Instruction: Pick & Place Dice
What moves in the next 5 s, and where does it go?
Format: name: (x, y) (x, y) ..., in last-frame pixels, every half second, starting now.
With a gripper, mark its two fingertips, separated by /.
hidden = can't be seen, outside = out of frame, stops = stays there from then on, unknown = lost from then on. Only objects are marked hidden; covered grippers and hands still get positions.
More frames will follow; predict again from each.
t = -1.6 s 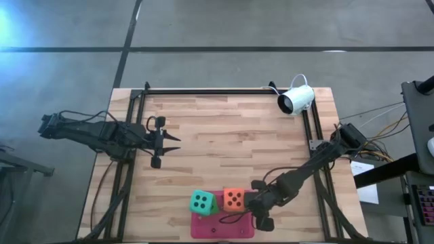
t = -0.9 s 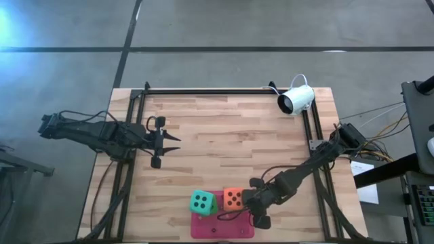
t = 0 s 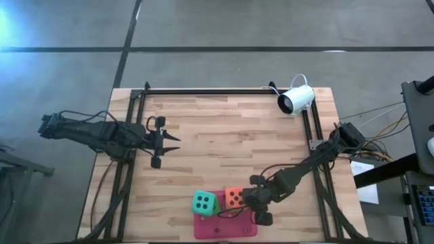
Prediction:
robot's left gripper: (181, 141)/(180, 147) (181, 141)/(180, 147) (181, 141)/(180, 147) (181, 141)/(180, 147) (181, 141)/(180, 148) (180, 142)/(180, 147) (172, 141)/(172, 141) (164, 144)/(164, 144) (155, 140)/(155, 140) (150, 136)/(150, 136) (150, 136)/(150, 136)
robot's right gripper: (252, 208)/(251, 203) (252, 209)/(251, 204) (253, 209)/(252, 203) (254, 204)/(253, 199) (253, 206)/(252, 201) (260, 206)/(260, 203) (264, 192)/(263, 192) (262, 181)/(262, 181) (273, 171)/(273, 171) (281, 162)/(281, 162) (288, 156)/(288, 155)

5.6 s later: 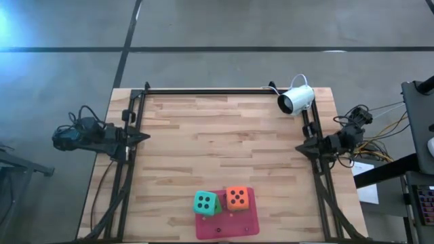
robot's left gripper: (150, 136)/(150, 137) (158, 139)/(158, 139) (168, 137)/(168, 137) (171, 142)/(171, 142) stops
robot's right gripper: (295, 149)/(295, 149) (288, 156)/(288, 156) stops

